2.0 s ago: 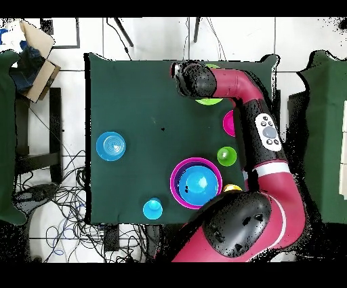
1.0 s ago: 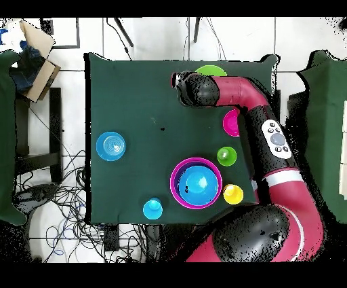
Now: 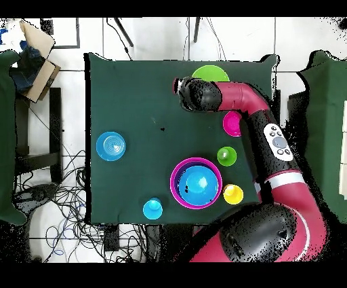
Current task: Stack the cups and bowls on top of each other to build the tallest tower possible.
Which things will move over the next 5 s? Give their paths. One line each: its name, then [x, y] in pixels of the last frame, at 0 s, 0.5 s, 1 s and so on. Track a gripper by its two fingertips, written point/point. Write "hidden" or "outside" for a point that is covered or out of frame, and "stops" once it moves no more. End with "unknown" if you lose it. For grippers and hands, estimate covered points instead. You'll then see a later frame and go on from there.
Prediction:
gripper: [179, 82]/[189, 83] [182, 81]/[192, 82] [179, 81]/[188, 82] [176, 84]/[186, 86] [180, 82]/[190, 84] [185, 75]/[195, 77] [182, 75]/[193, 76] [177, 76]/[188, 76] [185, 81]/[195, 81] [195, 82]/[206, 82] [201, 76]/[211, 76]

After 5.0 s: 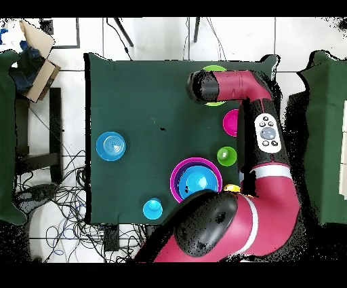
green bowl: [214, 85] [211, 84] [211, 84] [212, 84] [212, 84] [212, 84] [212, 84] [212, 84] [213, 83] [212, 82] [205, 84]
gripper: [198, 79]/[208, 79] [202, 77]/[212, 78] [206, 80]/[215, 81] [203, 82]/[213, 82] [204, 73]/[215, 74] [200, 64]/[211, 64] [183, 65]/[194, 65] [183, 71]/[194, 71] [194, 84]/[204, 84] [188, 88]/[199, 87] [181, 90]/[191, 89]

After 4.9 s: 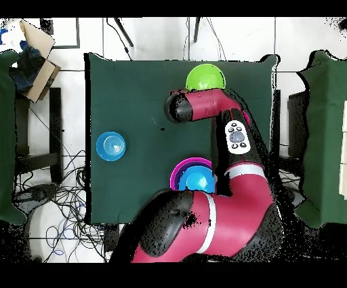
green bowl: [205, 84] [199, 86] [203, 81] [211, 85] [219, 92] [222, 87] [211, 83] [207, 96] [208, 121] [212, 151] [208, 157]
gripper: [181, 92]/[191, 91] [182, 94]/[192, 93] [185, 95]/[195, 94] [194, 88]/[194, 88] [201, 87]/[201, 87] [203, 77]/[203, 77] [191, 76]/[191, 76] [183, 94]/[183, 94] [186, 123]/[186, 123] [190, 150]/[190, 150] [184, 155]/[184, 155]

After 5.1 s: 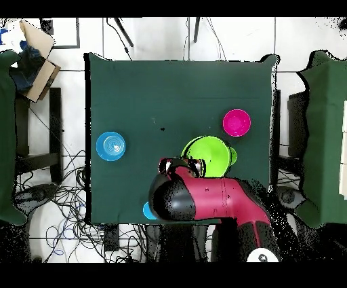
green bowl: [208, 158] [208, 158] [207, 157] [203, 155] [200, 159] [202, 160] [204, 162] [207, 165] [206, 165] [207, 166] [207, 169]
gripper: [184, 155]/[184, 155] [184, 155]/[184, 155] [185, 152]/[185, 152] [180, 153]/[180, 153] [178, 157]/[178, 157] [181, 158]/[181, 158] [185, 160]/[185, 160] [186, 163]/[186, 163] [185, 163]/[185, 163] [186, 164]/[186, 164] [186, 168]/[186, 168]

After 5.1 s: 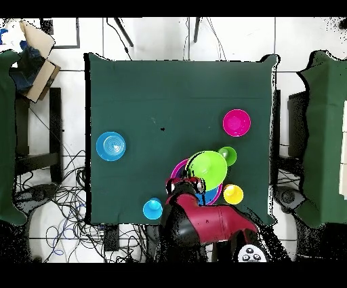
green bowl: [207, 170] [209, 176] [206, 180] [201, 185] stops
gripper: [186, 170]/[186, 170] [188, 175]/[188, 175] [184, 178]/[189, 177] [181, 179]/[192, 178] [185, 174]/[196, 174] [187, 167]/[200, 168] [178, 161]/[191, 161] [177, 156]/[190, 157] [172, 156]/[184, 155] [170, 152]/[181, 151] [182, 157]/[192, 156]

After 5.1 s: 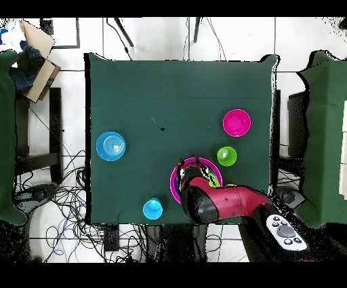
gripper: [183, 158]/[194, 157] [183, 159]/[194, 158] [186, 152]/[197, 151] [189, 149]/[201, 148] [181, 150]/[193, 148] [191, 160]/[203, 160] [185, 172]/[197, 171] [175, 178]/[186, 176] [174, 176]/[185, 174] [176, 179]/[186, 177] [176, 180]/[187, 178]

